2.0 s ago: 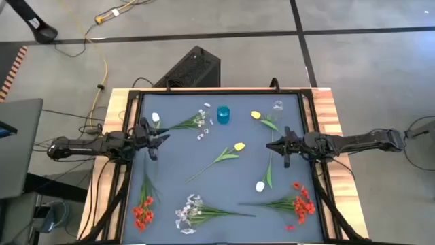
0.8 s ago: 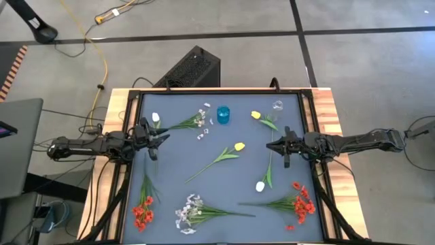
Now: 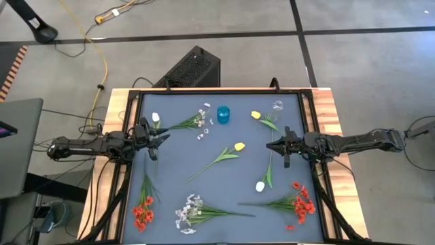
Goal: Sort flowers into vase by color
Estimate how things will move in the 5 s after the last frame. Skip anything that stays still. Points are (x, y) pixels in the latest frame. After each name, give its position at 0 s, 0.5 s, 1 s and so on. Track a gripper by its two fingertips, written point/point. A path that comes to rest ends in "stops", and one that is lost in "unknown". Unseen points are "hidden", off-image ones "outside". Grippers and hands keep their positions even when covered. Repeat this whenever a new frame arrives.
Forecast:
small white blossom bouquet: (192, 122) (192, 122) (192, 122) (192, 122) (192, 122) (192, 122) (192, 122) (193, 118) (196, 108) (199, 97) (199, 91)
white tulip: (157, 137) (157, 137) (157, 137) (157, 137) (157, 137) (157, 137) (157, 137) (159, 134) (164, 126) (169, 117) (178, 124)
robot's left gripper: (169, 131)/(170, 135) (169, 131)/(170, 135) (169, 131)/(170, 135) (164, 121)/(165, 125) (170, 122)/(172, 127) (177, 123)/(180, 128) (175, 122)/(178, 126) (173, 122)/(176, 129) (175, 125)/(177, 130) (185, 113)/(185, 113) (189, 101)/(189, 101)
robot's right gripper: (266, 147)/(266, 146) (266, 147)/(266, 146) (266, 147)/(266, 146) (266, 144)/(267, 142) (268, 133)/(268, 132) (258, 144)/(258, 143) (237, 159)/(237, 157) (232, 168)/(232, 165) (233, 169)/(232, 164) (236, 177)/(236, 172) (237, 178)/(237, 173)

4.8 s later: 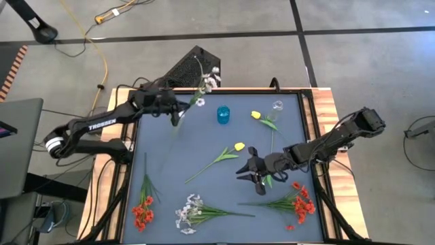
small white blossom bouquet: (202, 88) (194, 94) (200, 104) (217, 116) (220, 119) (218, 121) (217, 122) (216, 117) (215, 115) (214, 114) (214, 110)
white tulip: (178, 120) (177, 129) (176, 135) stops
robot's left gripper: (190, 105)/(190, 105) (186, 106)/(186, 106) (199, 128)/(199, 128) (214, 136)/(214, 136) (214, 137)/(214, 137) (214, 137)/(214, 137) (217, 138)/(215, 144) (219, 129)/(218, 138) (224, 129)/(223, 139) (223, 130)/(222, 135) (222, 133)/(222, 133)
robot's right gripper: (237, 178)/(237, 173) (237, 176)/(237, 171) (225, 146)/(226, 140) (208, 151)/(210, 139) (207, 149)/(209, 139) (208, 143)/(208, 142) (215, 142)/(215, 141) (215, 138)/(215, 137) stops

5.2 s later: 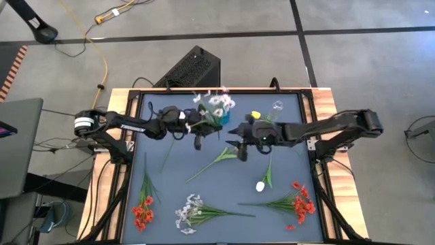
small white blossom bouquet: (215, 108) (242, 93) (275, 82) (277, 77) (280, 81) (281, 84) (281, 88) (280, 94) stops
robot's left gripper: (222, 127)/(222, 128) (247, 112)/(247, 112) (281, 99)/(281, 99) (282, 91)/(282, 92) (284, 96)/(284, 96) (283, 97)/(283, 97) (280, 98)/(281, 101) (274, 99)/(276, 106) (248, 112)/(247, 118) (218, 128)/(216, 135) (202, 157)/(201, 163)
robot's right gripper: (226, 141)/(229, 133) (258, 151)/(263, 143) (261, 159)/(266, 152) (261, 162)/(265, 155) (259, 163)/(263, 156) (258, 164)/(262, 157) (257, 164)/(261, 156) (257, 164)/(261, 157) (256, 168)/(260, 160) (254, 172)/(257, 163) (250, 186)/(250, 177)

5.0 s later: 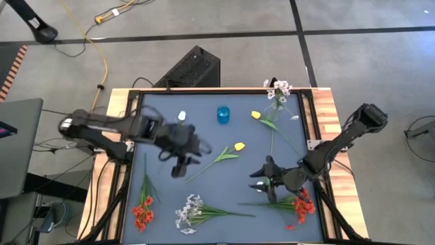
large white blossom bouquet: (203, 214) (203, 214) (203, 214) (202, 214) (208, 209) (227, 215) (221, 160) (214, 155) (209, 154) (209, 154) (212, 147)
robot's left gripper: (202, 157)/(201, 163) (205, 180)/(204, 186) (211, 189)/(209, 195) (212, 185)/(211, 191) (214, 182)/(213, 188) (213, 158)/(213, 163) (230, 167)/(229, 174) (231, 156)/(231, 162) (231, 161)/(230, 167) (231, 158)/(231, 164) (231, 155)/(231, 155)
robot's right gripper: (250, 186)/(250, 177) (239, 211)/(236, 200) (230, 218)/(229, 208) (232, 215)/(232, 209) (234, 205)/(234, 204) (254, 204)/(254, 204) (245, 167)/(245, 167) (240, 161)/(240, 161) (232, 161)/(232, 161) (232, 162)/(232, 161) (235, 170)/(234, 161)

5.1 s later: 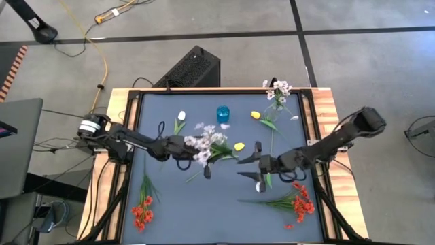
large white blossom bouquet: (212, 146) (232, 98) (253, 81) (261, 80) (262, 81) (265, 83) (267, 86) (266, 86) (273, 87) (273, 92) (273, 94)
robot's left gripper: (232, 151)/(232, 152) (249, 107)/(249, 107) (266, 90)/(266, 90) (271, 87)/(271, 87) (272, 88)/(272, 88) (272, 89)/(272, 89) (273, 92)/(273, 92) (272, 92)/(272, 92) (278, 96)/(278, 96) (274, 103)/(274, 103) (273, 102)/(273, 102)
robot's right gripper: (237, 173)/(237, 163) (264, 182)/(263, 173) (267, 184)/(267, 177) (267, 183)/(267, 176) (267, 183)/(267, 176) (267, 183)/(267, 176) (268, 161)/(269, 155) (268, 154)/(270, 149) (270, 149)/(274, 143) (274, 144)/(277, 139) (276, 138)/(281, 133)

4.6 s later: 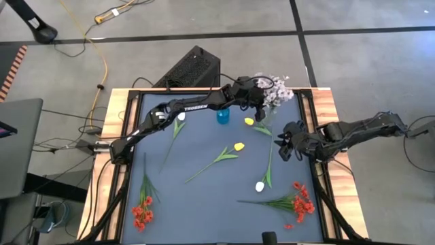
robot's left gripper: (274, 102)/(274, 102) (274, 102)/(274, 102) (274, 104)/(275, 105) (269, 99)/(270, 105) (256, 105)/(257, 112) (236, 89)/(236, 96) (212, 93)/(214, 101) (208, 110)/(210, 118) (208, 114)/(210, 121) (209, 116)/(210, 124) (209, 117)/(211, 125)
robot's right gripper: (275, 142)/(279, 136) (277, 137)/(281, 132) (277, 137)/(281, 132) (278, 137)/(282, 132) (278, 140)/(282, 135) (277, 148)/(280, 142) (274, 161)/(275, 155) (268, 162)/(269, 156) (271, 171)/(266, 166) (274, 165)/(269, 161) (268, 175)/(267, 175)

